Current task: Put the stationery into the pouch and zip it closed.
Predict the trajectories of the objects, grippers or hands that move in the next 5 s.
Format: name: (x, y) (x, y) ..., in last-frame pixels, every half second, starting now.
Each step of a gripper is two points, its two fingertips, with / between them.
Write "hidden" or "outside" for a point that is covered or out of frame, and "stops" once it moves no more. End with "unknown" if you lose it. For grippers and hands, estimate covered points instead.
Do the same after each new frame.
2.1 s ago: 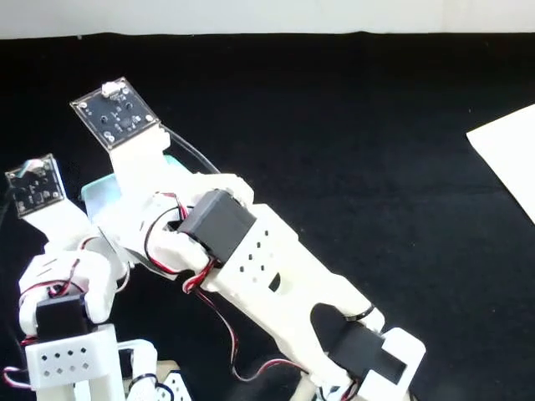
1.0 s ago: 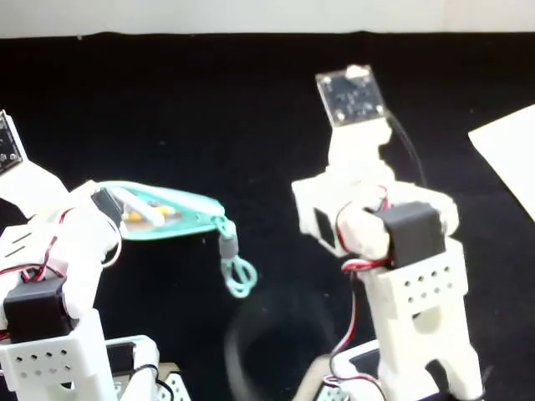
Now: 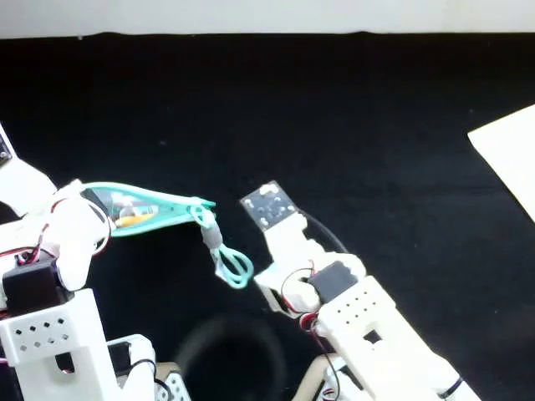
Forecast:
clear pouch with mint zipper: (146, 210) (145, 206) (145, 206) (145, 206) (145, 206) (146, 206) (148, 206) (158, 199) (168, 191) (180, 186) (193, 189)
yellow pencil: (125, 222) (119, 217) (119, 217) (119, 217) (119, 217) (120, 217) (121, 217) (139, 209) (156, 201) (170, 195) hidden
white pen: (126, 209) (125, 206) (125, 206) (125, 206) (125, 206) (125, 206) (125, 206) (141, 195) (156, 184) (169, 175) hidden
green and white glue stick: (142, 210) (140, 206) (140, 206) (140, 206) (140, 206) (140, 206) (140, 207) (151, 200) (163, 193) (171, 187) hidden
left gripper: (90, 193)/(97, 199) (88, 185)/(94, 191) (88, 185)/(94, 191) (88, 185)/(94, 191) (88, 185)/(95, 191) (89, 185)/(95, 191) (89, 185)/(95, 191) (104, 175)/(111, 180) (118, 164)/(126, 168) (122, 158)/(135, 158) (84, 175)/(120, 168)
right gripper: (264, 284)/(280, 266) (234, 282)/(259, 256) (226, 279)/(249, 257) (226, 268)/(249, 250) (228, 260)/(248, 245) (243, 221)/(263, 211) (293, 148)/(306, 136) (270, 120)/(283, 110) (247, 93)/(261, 84) (230, 69)/(243, 61) (233, 60)/(246, 52)

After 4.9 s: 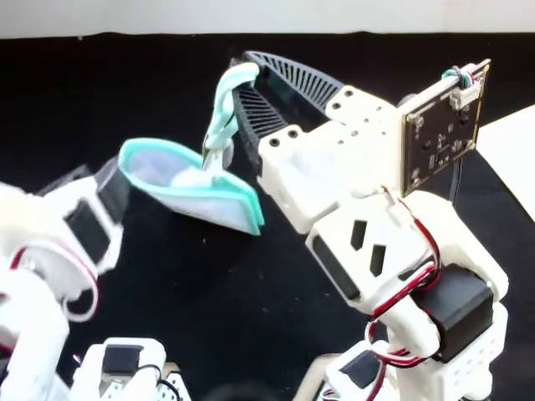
clear pouch with mint zipper: (193, 189) (191, 190) (208, 169) (221, 169) (234, 169) (239, 177) (240, 184) (234, 184) stops
yellow pencil: hidden hidden (211, 199) hidden hidden hidden hidden (234, 170) (235, 169) (236, 167) (239, 167)
left gripper: (86, 167)/(122, 155) (77, 209)/(110, 219) (138, 163)/(167, 171) (159, 152)/(190, 164) (180, 142)/(212, 157) (188, 149)/(217, 164) (183, 164)/(212, 177) (136, 219)/(176, 222) (134, 249)/(185, 244) (183, 208)/(235, 218) (219, 174)/(264, 190)
right gripper: (233, 60)/(247, 53) (232, 59)/(245, 52) (217, 57)/(229, 49) (211, 57)/(224, 49) (206, 58)/(219, 48) (211, 58)/(224, 49) (215, 58)/(227, 49) (214, 58)/(227, 49) (215, 55)/(227, 47) (217, 48)/(229, 42) (217, 48)/(229, 42)

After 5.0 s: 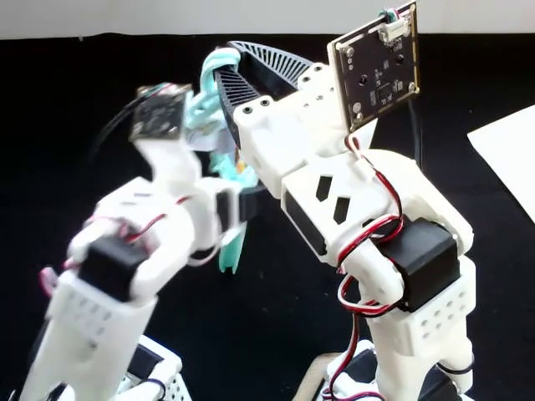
clear pouch with mint zipper: (234, 182) (228, 178) (212, 201) (196, 225) (203, 225) (252, 232) (307, 207) (314, 200) (304, 200) (271, 199) (237, 197)
yellow pencil: (239, 167) hidden hidden hidden hidden (303, 233) (345, 148) (331, 187) (302, 243) (281, 226) (259, 208)
white pen: hidden hidden hidden hidden hidden (322, 254) hidden hidden (294, 248) (278, 236) (263, 224)
left gripper: (219, 174)/(264, 190) (217, 150)/(229, 154) (195, 180)/(208, 185) (172, 210)/(187, 216) (169, 216)/(186, 226) (118, 238)/(130, 244) (107, 245)/(116, 249) (120, 243)/(131, 248) (133, 235)/(144, 240) (127, 205)/(138, 209) (121, 175)/(132, 179)
right gripper: (217, 48)/(229, 42) (278, 51)/(293, 44) (333, 65)/(347, 59) (388, 79)/(402, 75) (427, 98)/(440, 96) (479, 115)/(493, 114) (469, 24)/(485, 23) (428, 0)/(445, 0) (383, 2)/(399, 1) (331, 11)/(347, 9) (279, 20)/(294, 16)

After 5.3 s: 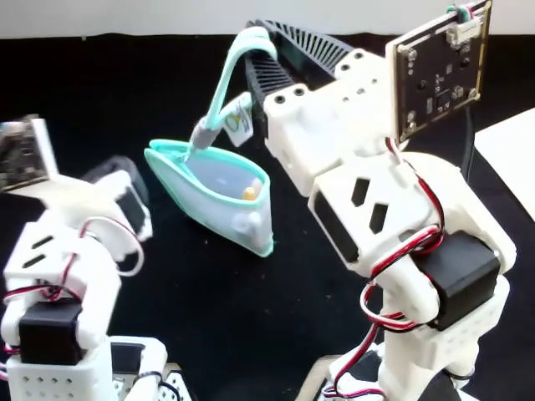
clear pouch with mint zipper: (217, 196) (211, 216) (215, 206) (229, 221) (242, 236) (229, 239) (225, 240) (225, 240) (225, 240) (221, 234) (205, 250)
yellow pencil: (246, 198) (238, 221) (251, 200) (257, 208) (263, 216) (247, 219) (241, 221) (241, 221) (242, 223) (237, 220) (217, 238)
white pen: (254, 217) (256, 234) (262, 224) (270, 226) (278, 229) (267, 231) (263, 232) (263, 232) (263, 233) (260, 228) (238, 250)
green and white glue stick: (242, 225) (240, 236) (245, 229) hidden hidden (249, 246) (249, 246) (249, 246) (249, 247) (246, 242) (221, 264)
white eraser: hidden hidden hidden hidden hidden hidden hidden hidden hidden (217, 270) (195, 297)
left gripper: (117, 157)/(128, 160) (85, 137)/(94, 139) (85, 137)/(94, 139) (122, 160)/(132, 162) (159, 183)/(170, 186) (114, 237)/(156, 233) (121, 257)/(173, 265) (155, 248)/(202, 271) (177, 236)/(220, 264) (186, 226)/(212, 242) (177, 229)/(194, 238)
right gripper: (248, 25)/(262, 21) (252, 35)/(267, 30) (261, 42)/(274, 36) (272, 39)/(286, 33) (283, 36)/(298, 31) (263, 39)/(277, 34) (248, 40)/(261, 35) (241, 39)/(254, 34) (239, 39)/(252, 34) (239, 42)/(252, 37) (307, 40)/(321, 34)

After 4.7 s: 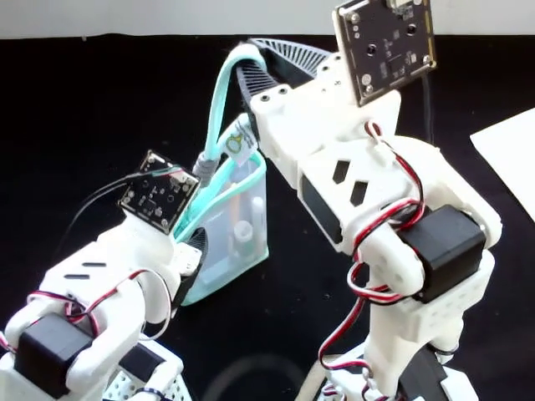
clear pouch with mint zipper: (219, 230) (196, 263) (186, 261) (186, 262) (196, 264) (209, 267) (196, 251) (183, 234) (200, 239) (222, 237) (198, 213)
yellow pencil: (233, 217) (206, 251) (196, 259) (194, 261) (197, 261) (213, 266) (201, 243) (188, 220) hidden hidden (202, 230)
white pen: (257, 224) (226, 267) (212, 266) (210, 268) (216, 276) (230, 282) (217, 261) (204, 240) hidden hidden (216, 251)
green and white glue stick: (243, 238) (206, 282) (193, 283) (191, 286) (196, 291) (207, 296) (198, 277) (189, 259) hidden hidden (197, 249)
white eraser: (217, 270) (180, 316) hidden hidden hidden (186, 318) hidden hidden hidden hidden (170, 274)
left gripper: (188, 222)/(203, 230) (170, 233)/(188, 244) (164, 233)/(181, 245) (159, 241)/(176, 251) (171, 240)/(188, 251) (173, 237)/(192, 250) (171, 204)/(189, 214) (168, 170)/(185, 178) (214, 188)/(232, 200) (220, 222)/(239, 237) (148, 155)/(169, 160)
right gripper: (239, 44)/(252, 39) (352, 37)/(367, 30) (355, 95)/(367, 91) (367, 159)/(376, 154) (400, 165)/(408, 160) (420, 178)/(429, 173) (372, 170)/(381, 166) (323, 163)/(333, 159) (311, 227)/(329, 212) (323, 246)/(347, 226) (328, 246)/(351, 226)

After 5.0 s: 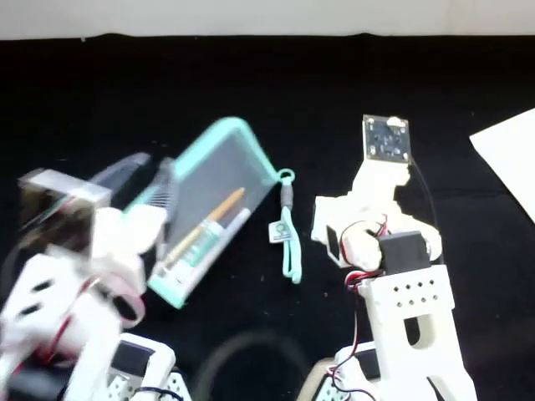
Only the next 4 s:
clear pouch with mint zipper: (198, 213) (184, 216) stops
yellow pencil: (202, 230) (183, 212) stops
white pen: (216, 251) (200, 241) stops
green and white glue stick: (197, 249) (177, 237) stops
white eraser: (170, 274) hidden (141, 259) stops
left gripper: (148, 155)/(169, 160) (150, 212)/(162, 214) (130, 262)/(139, 266) (120, 278)/(128, 282) (110, 295)/(117, 299) (102, 308)/(108, 313) stops
right gripper: (328, 246)/(351, 226) (304, 267)/(318, 257) (315, 282)/(324, 275) (324, 290)/(332, 284) (332, 298)/(340, 293) (339, 304)/(347, 301) stops

